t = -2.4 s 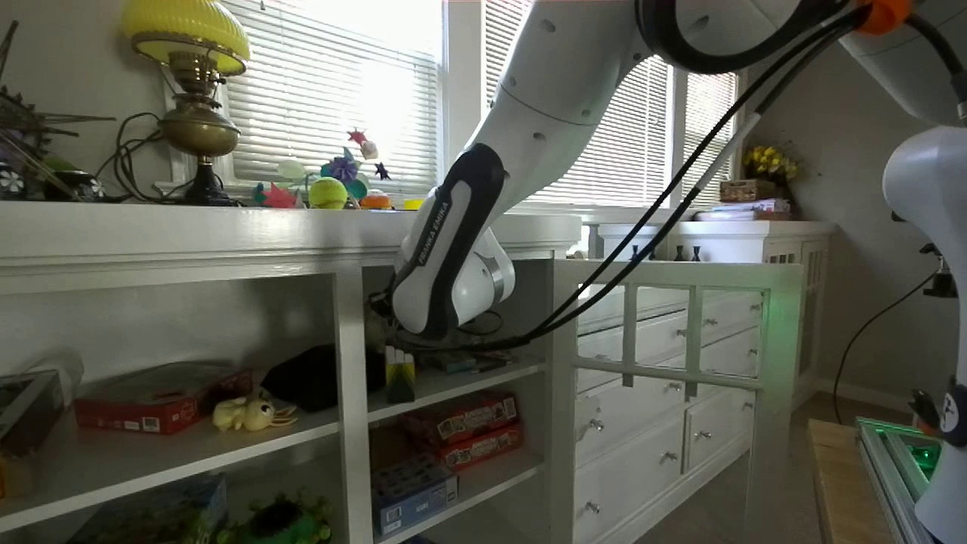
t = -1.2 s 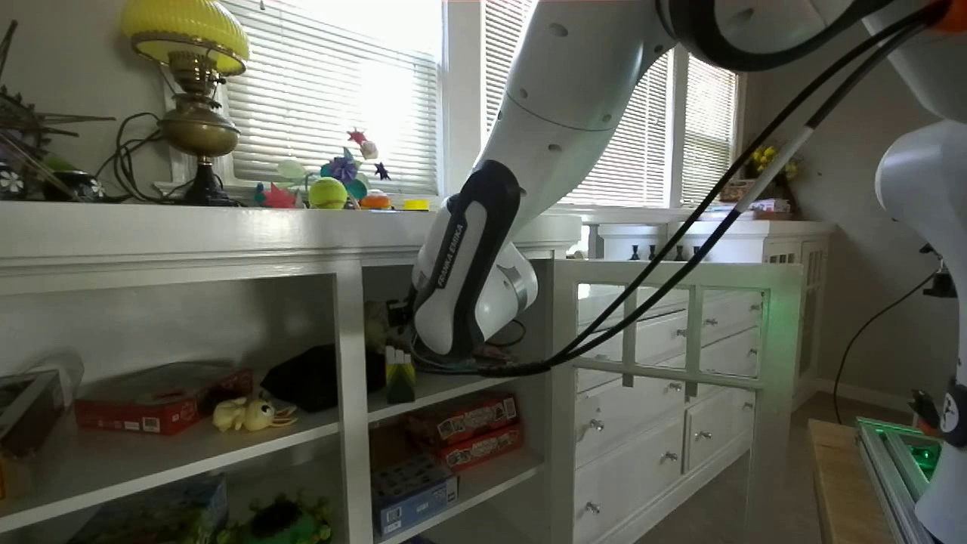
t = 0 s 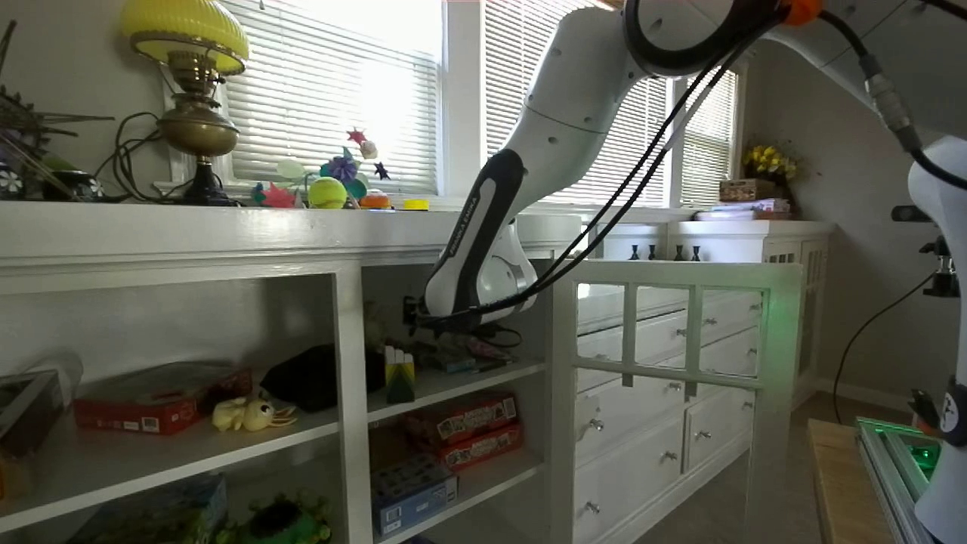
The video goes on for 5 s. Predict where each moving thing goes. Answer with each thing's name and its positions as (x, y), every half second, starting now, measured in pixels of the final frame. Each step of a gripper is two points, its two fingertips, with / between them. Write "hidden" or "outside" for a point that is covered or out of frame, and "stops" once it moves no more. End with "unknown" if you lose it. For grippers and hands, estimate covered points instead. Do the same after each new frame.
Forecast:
gripper: (435, 334)/(411, 331) (426, 341)/(412, 339) (423, 346)/(411, 344) (423, 348)/(417, 346) (424, 349)/(419, 348) (422, 348)/(411, 346) (425, 342)/(416, 340) (420, 344)/(412, 341) stops

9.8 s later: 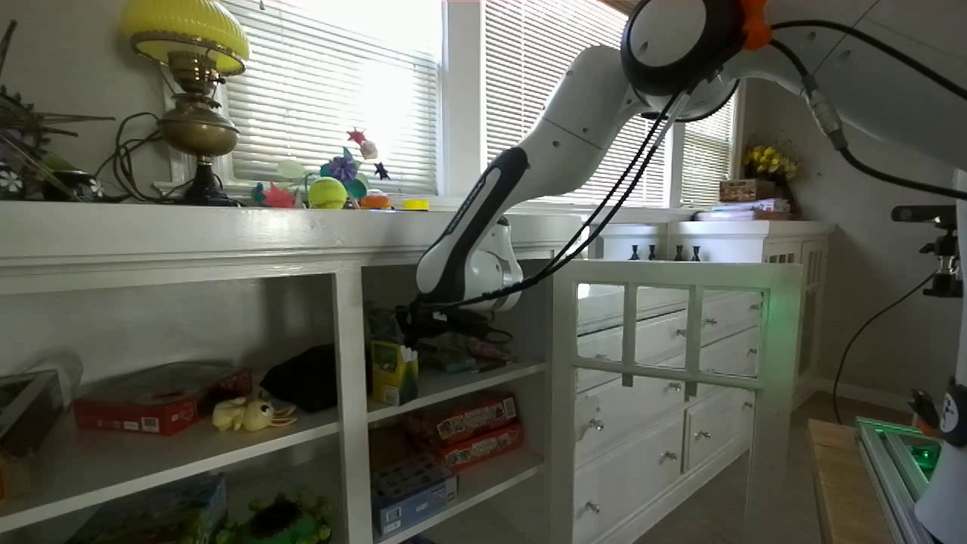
thin green pencil: hidden hidden hidden hidden hidden (433, 300) (430, 245) (435, 197) (460, 172) (480, 170) (486, 182)
gripper: (410, 343)/(408, 343) (403, 337)/(401, 337) (399, 329)/(397, 329) (403, 321)/(401, 321) (423, 309)/(420, 309) (432, 287)/(429, 287) (423, 227)/(420, 226) (439, 179)/(436, 178) (470, 155)/(467, 154) (488, 155)/(485, 154) (495, 171)/(493, 170)

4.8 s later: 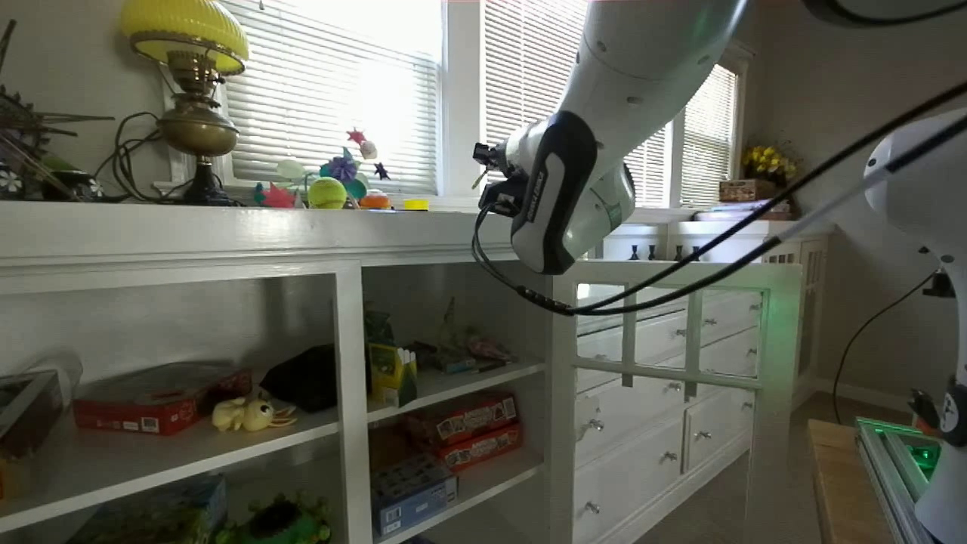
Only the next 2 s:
thin green pencil: (482, 177) (491, 190) (486, 201) (482, 206) (478, 211)
gripper: (489, 164)/(487, 163) (501, 179)/(499, 178) (496, 191)/(494, 189) (498, 204)/(487, 196) (493, 195)/(465, 176)

